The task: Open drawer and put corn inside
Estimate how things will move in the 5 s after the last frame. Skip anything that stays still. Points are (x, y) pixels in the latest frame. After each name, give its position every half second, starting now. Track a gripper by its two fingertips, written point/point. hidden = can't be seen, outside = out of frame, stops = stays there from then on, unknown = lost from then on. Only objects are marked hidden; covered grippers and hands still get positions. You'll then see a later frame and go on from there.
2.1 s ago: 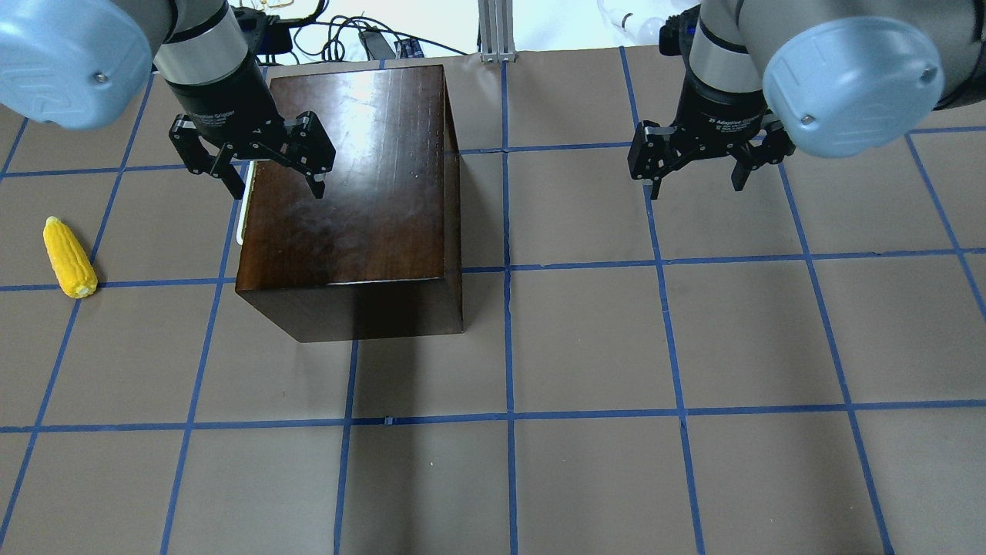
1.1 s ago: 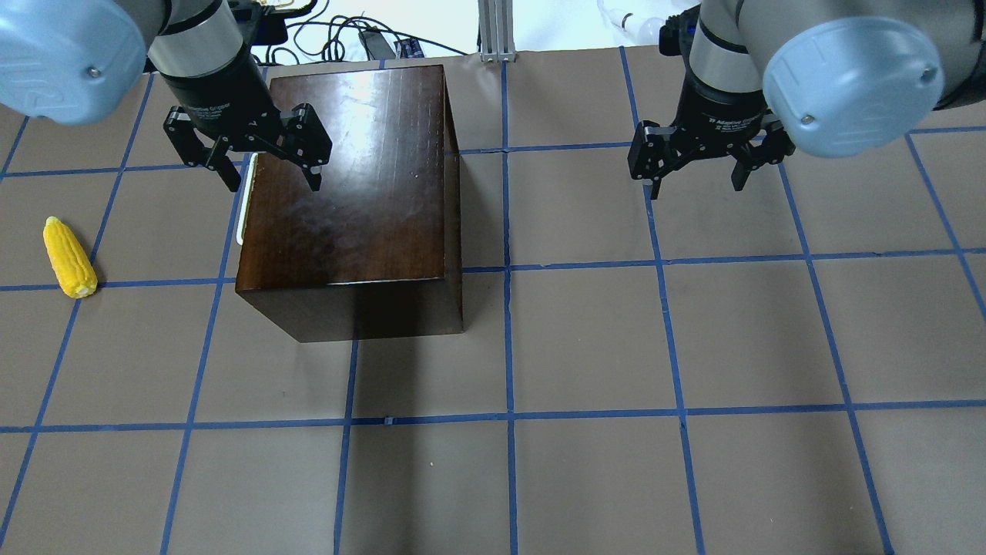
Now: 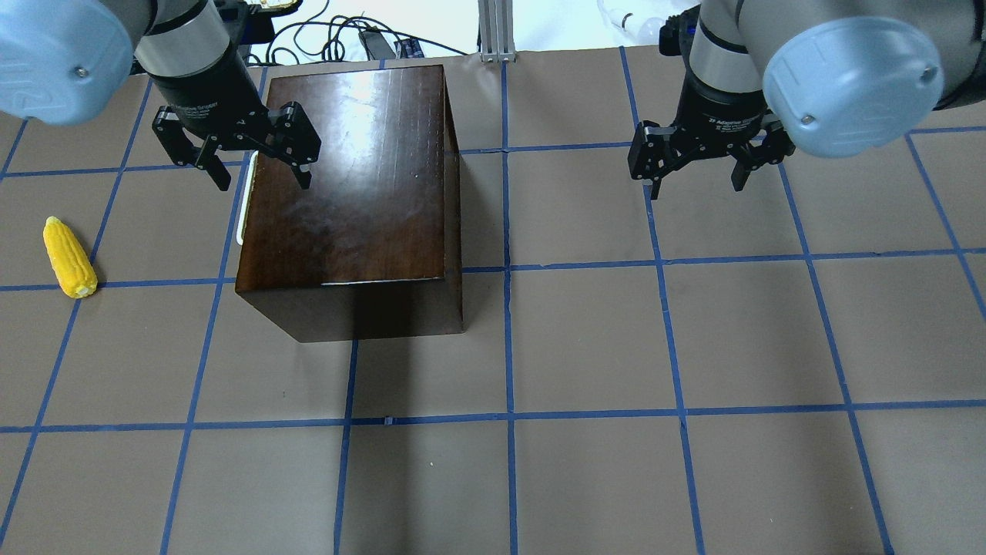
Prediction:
robot's left gripper: (231, 185)/(305, 183) (195, 177)/(269, 170) (119, 155)/(190, 146) (93, 161)/(153, 155) (148, 176)/(196, 168) (184, 189)/(225, 180) (207, 195)/(244, 184) (219, 200)/(254, 188) (228, 208)/(262, 194) stops

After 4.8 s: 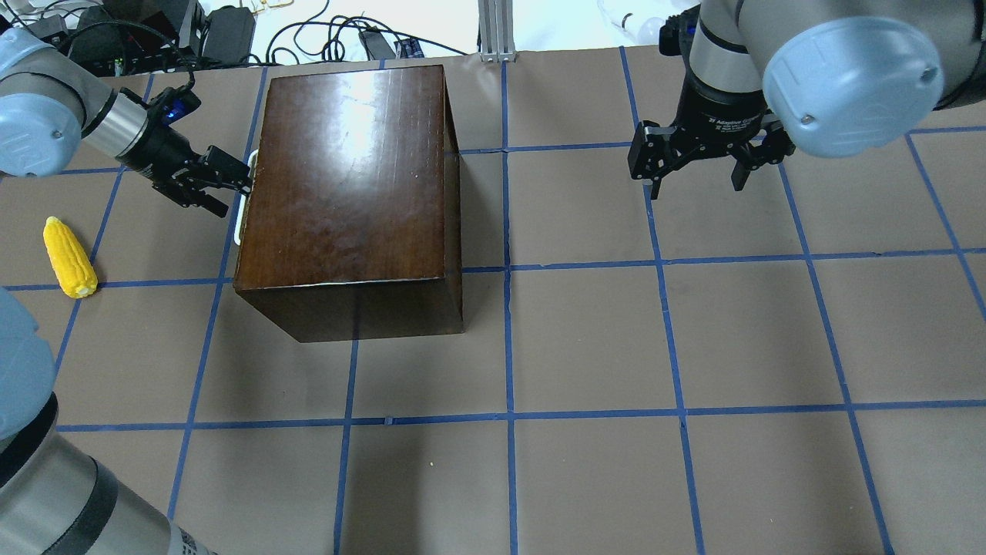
wooden drawer with white handle: (324, 199) (320, 199) (315, 200) (308, 201) (297, 201) (287, 202) (278, 202) (263, 203) (253, 205) (248, 206) (245, 207)
robot's left gripper: (229, 212)/(263, 199) (226, 210)/(259, 199) (223, 209)/(256, 199) (211, 207)/(244, 198) (200, 205)/(234, 196) (189, 204)/(223, 195) (181, 201)/(216, 194) (164, 200)/(198, 193) (154, 202)/(189, 195) (142, 206)/(178, 198) (105, 190)/(147, 183)

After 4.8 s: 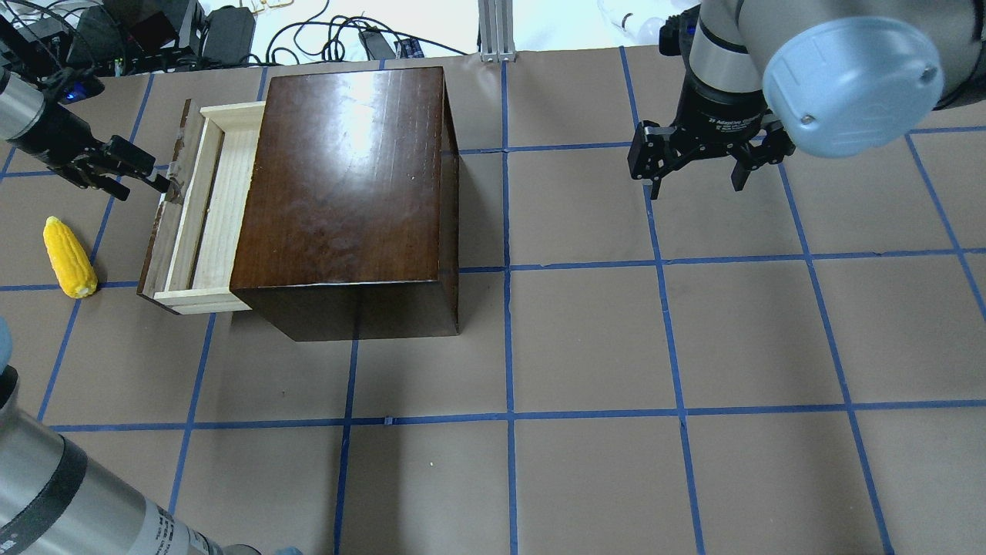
yellow corn cob: (69, 257) (69, 257) (69, 257) (69, 257) (69, 257) (69, 257) (65, 254) (56, 232) (50, 187) (67, 147) (134, 137)
robot's left gripper: (129, 197)/(167, 189) (55, 197)/(102, 188) (28, 217)/(81, 194) (28, 241)/(81, 217) (29, 255)/(83, 233) (43, 265)/(95, 244) (60, 266)/(85, 256) (50, 240)/(66, 235) (45, 187)/(62, 183) (63, 152)/(82, 149) (137, 141)/(155, 140)

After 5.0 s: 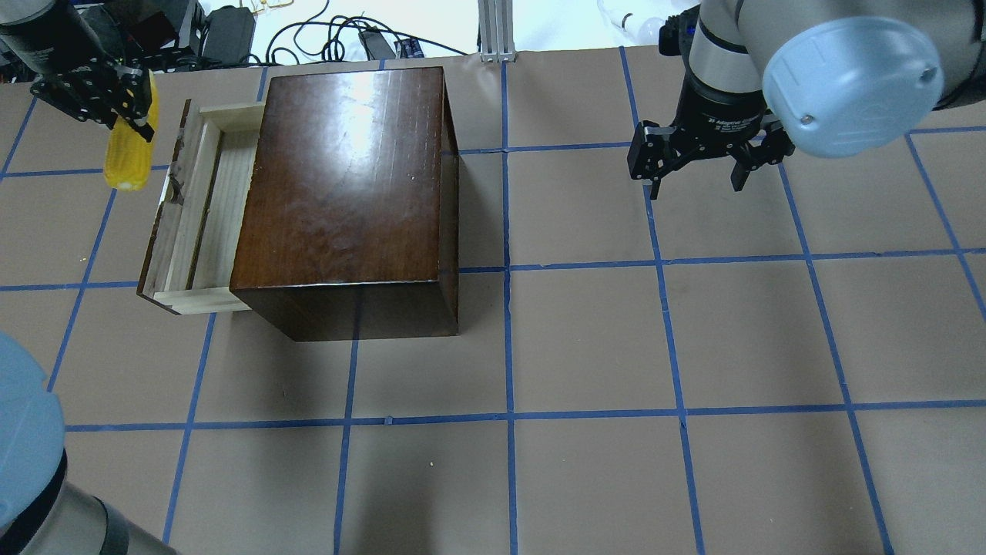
yellow corn cob: (131, 136) (163, 152) (196, 169) (216, 180) (228, 187) (236, 190) stops
robot's left gripper: (131, 140)/(149, 138) (183, 155)/(199, 154) (206, 178)/(220, 178) (219, 185)/(232, 184) (218, 188)/(242, 187) (195, 176)/(246, 175) (164, 142)/(221, 142) (206, 111)/(271, 112) (267, 144)/(335, 147) (266, 180)/(335, 184) (259, 202)/(329, 206)

